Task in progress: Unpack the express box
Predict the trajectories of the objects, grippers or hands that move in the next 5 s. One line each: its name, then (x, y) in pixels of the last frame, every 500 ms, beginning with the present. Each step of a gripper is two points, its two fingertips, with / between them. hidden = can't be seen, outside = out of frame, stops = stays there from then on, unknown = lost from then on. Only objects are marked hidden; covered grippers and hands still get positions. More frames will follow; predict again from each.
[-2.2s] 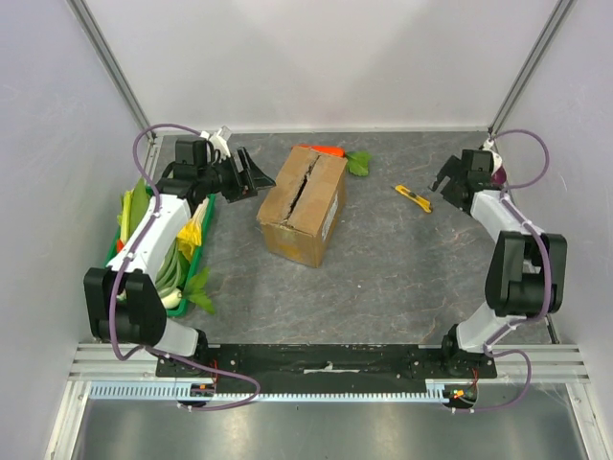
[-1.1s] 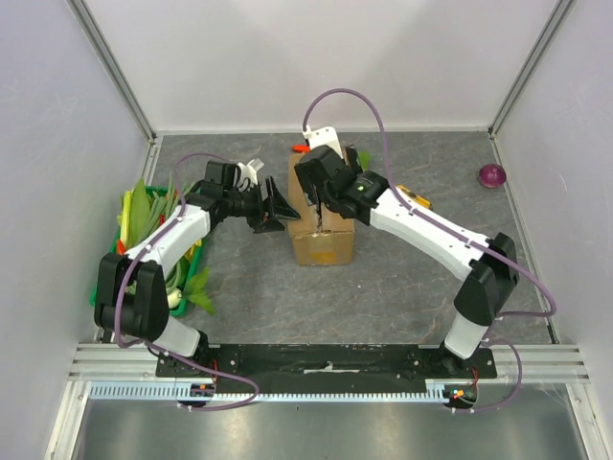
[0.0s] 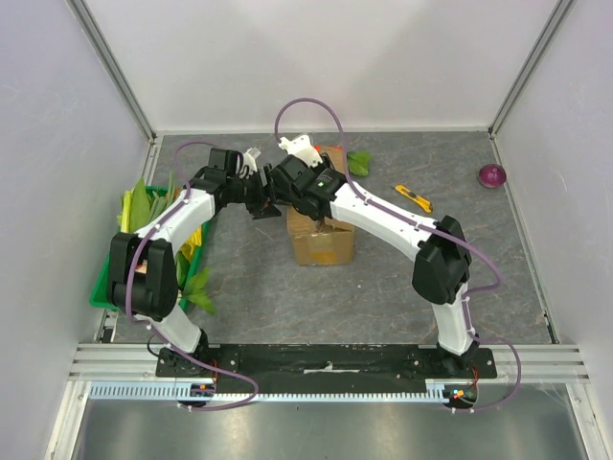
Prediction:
brown cardboard box: (321, 207) (320, 207) (319, 206) (318, 206) (318, 207) (315, 207) (311, 209) (308, 210) (308, 209) (302, 208) (302, 208)
robot's left gripper: (281, 213)/(295, 203) (278, 211)/(292, 201) (276, 210)/(290, 199) (273, 207)/(288, 197) (268, 199)/(284, 190) (271, 192)/(289, 186) (276, 188)/(305, 190) (271, 196)/(301, 203) (254, 181)/(285, 184) (220, 187)/(251, 185) (242, 197)/(256, 196)
robot's right gripper: (329, 185)/(342, 179) (354, 176)/(365, 175) (353, 181)/(365, 184) (343, 153)/(370, 152) (328, 175)/(352, 171) (330, 187)/(347, 185) (333, 193)/(340, 192) (333, 197)/(341, 197) stops

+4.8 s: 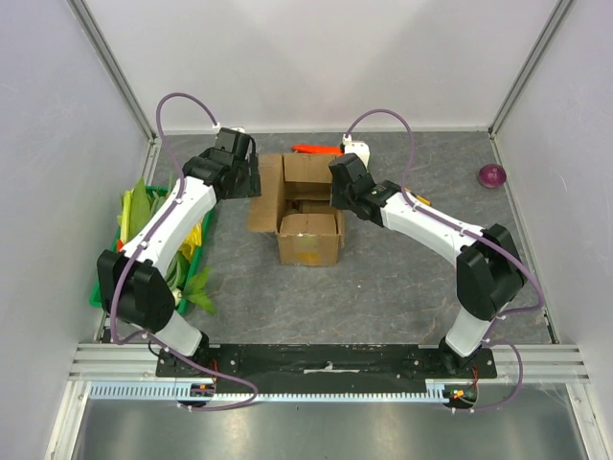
brown cardboard box: (302, 208) (303, 208) (305, 208) (308, 209) (309, 212) (310, 229) (307, 237) (307, 236) (312, 230) (312, 225) (312, 223)
translucent bottle with gold cap: (296, 221) (296, 221) (296, 221) (296, 221) (296, 224) (295, 237) (294, 244) (294, 245) (297, 241) (301, 236) (302, 236)
robot's left gripper: (229, 194)/(254, 191) (258, 195)/(258, 195) (266, 177)/(271, 176) (272, 192)/(284, 191) (279, 193)/(279, 193) (283, 203)/(283, 203) (271, 212)/(283, 216) (264, 221)/(278, 225) stops
robot's right gripper: (335, 197)/(344, 197) (335, 197)/(344, 197) (334, 197)/(345, 197) (333, 197)/(344, 197) (325, 191)/(350, 189) (319, 173)/(346, 151) (318, 207)/(336, 179) (307, 213)/(322, 184) (311, 199)/(327, 173) (311, 181)/(333, 157) (314, 153)/(341, 132)

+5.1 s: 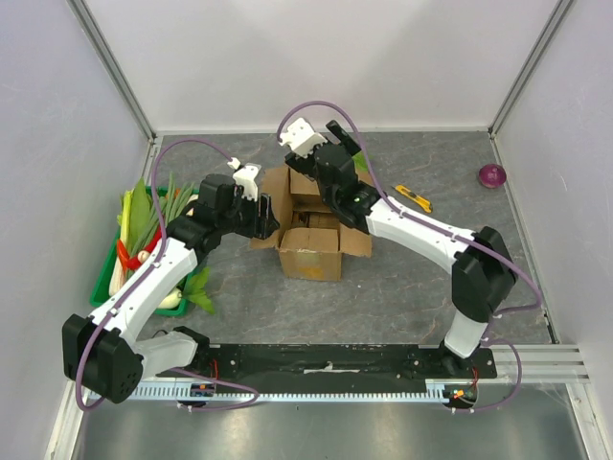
translucent bottle with gold cap: (302, 236) (302, 236) (302, 236) hidden (303, 232) (303, 232) (303, 232) (301, 231) (290, 228) (296, 231) (295, 231)
robot's left gripper: (262, 220)/(279, 225) (262, 221)/(279, 225) (262, 221)/(278, 224) (262, 221)/(278, 224) (262, 221)/(278, 224) (262, 221)/(278, 224) (263, 221)/(279, 224) (264, 221)/(280, 224) (253, 205)/(281, 210) (246, 199)/(274, 199) (246, 215)/(273, 213)
robot's right gripper: (314, 151)/(341, 130) (306, 183)/(319, 169) (306, 208)/(316, 197) (304, 206)/(317, 193) (308, 183)/(327, 168) (301, 169)/(322, 149) (315, 168)/(332, 144) (314, 179)/(325, 160) (325, 175)/(327, 173) (350, 200)/(352, 200) (346, 211)/(358, 212)

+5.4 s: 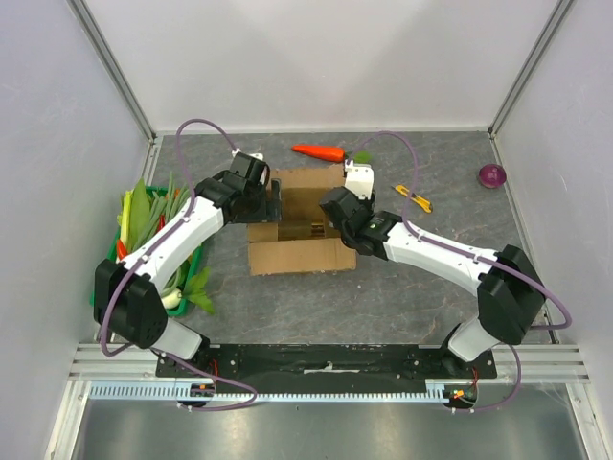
brown cardboard box: (302, 221) (301, 220) (299, 219) (297, 218) (296, 218) (297, 218) (299, 218) (303, 225) (309, 243) (312, 252) (312, 255)
translucent bottle with gold cap: (294, 231) (293, 230) (292, 228) (291, 227) (292, 227) (293, 227) (294, 226) (298, 234) (301, 255) (304, 263) (305, 264)
robot's left gripper: (248, 219)/(278, 218) (245, 220)/(276, 222) (234, 202)/(267, 202) (204, 200)/(237, 194) (210, 211)/(231, 208) (227, 206)/(246, 202) (245, 211)/(250, 210) (258, 204)/(258, 204) (271, 207)/(271, 207) (276, 208)/(276, 208) (275, 213)/(275, 213)
robot's right gripper: (339, 212)/(358, 213) (337, 213)/(357, 214) (335, 212)/(355, 213) (335, 211)/(356, 212) (334, 211)/(356, 212) (335, 198)/(359, 198) (333, 187)/(359, 186) (309, 199)/(329, 187) (299, 231)/(311, 216) (296, 245)/(302, 235) (300, 252)/(302, 248)

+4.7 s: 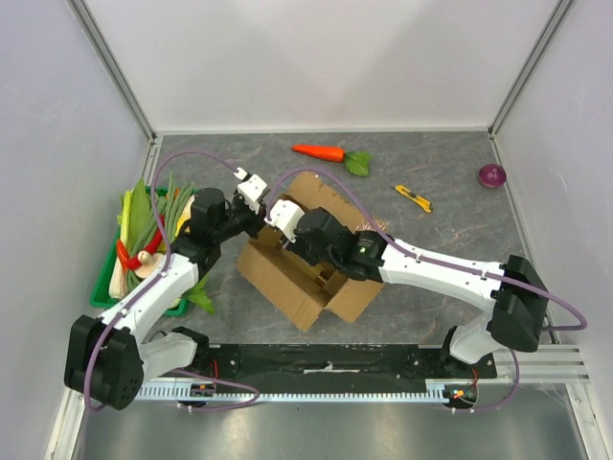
robot's right gripper: (297, 246)/(302, 238) (298, 253)/(303, 245) (296, 267)/(305, 252) (294, 267)/(304, 253) (295, 264)/(302, 254) (302, 256)/(310, 246) (294, 231)/(297, 228) (293, 258)/(301, 248) (296, 273)/(308, 254) (302, 267)/(309, 258) (308, 262)/(317, 250)

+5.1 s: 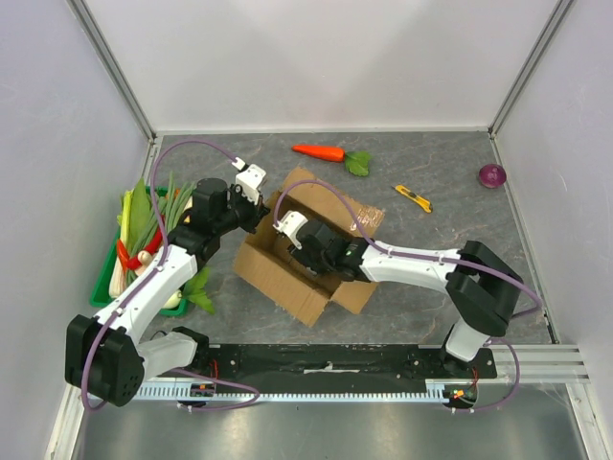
brown cardboard box: (308, 246) (308, 244) (304, 222) (298, 214) (293, 206) (287, 198) stops
translucent bottle with gold cap: (302, 255) (303, 239) (308, 223) hidden hidden hidden (383, 236) (386, 239) (388, 240) (389, 235) (391, 230)
robot's left gripper: (268, 208)/(268, 208) (267, 207)/(267, 207) (260, 195)/(260, 195) (244, 188)/(244, 188) (235, 186)/(240, 186) (218, 177)/(247, 175) (200, 158)/(233, 155) (203, 164)/(236, 161) (203, 164)/(236, 162) (205, 165)/(237, 163) (208, 165)/(240, 164)
robot's right gripper: (307, 259)/(316, 248) (303, 246)/(314, 235) (304, 225)/(316, 214) (316, 203)/(330, 194) (345, 189)/(362, 183) (366, 222)/(382, 218) (375, 245)/(391, 242) (379, 250)/(394, 248) (377, 246)/(402, 242) (383, 235)/(398, 233) (386, 227)/(401, 226)

